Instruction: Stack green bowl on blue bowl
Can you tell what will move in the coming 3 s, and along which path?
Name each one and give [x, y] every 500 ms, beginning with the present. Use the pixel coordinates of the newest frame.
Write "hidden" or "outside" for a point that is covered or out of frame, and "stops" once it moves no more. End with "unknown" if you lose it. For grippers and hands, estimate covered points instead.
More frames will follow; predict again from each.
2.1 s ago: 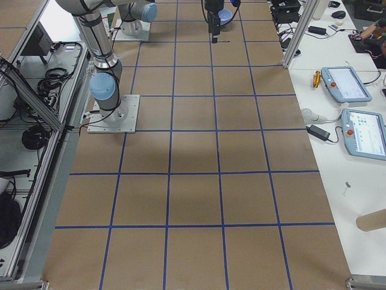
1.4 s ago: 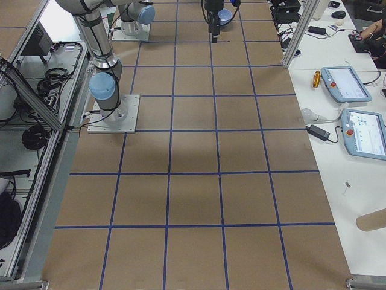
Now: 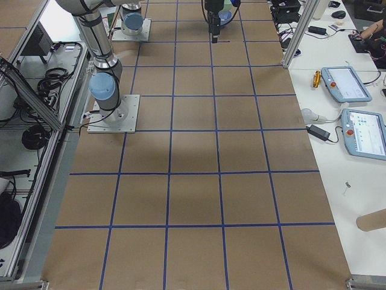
green bowl: [225, 5] [225, 8] [225, 12] stops

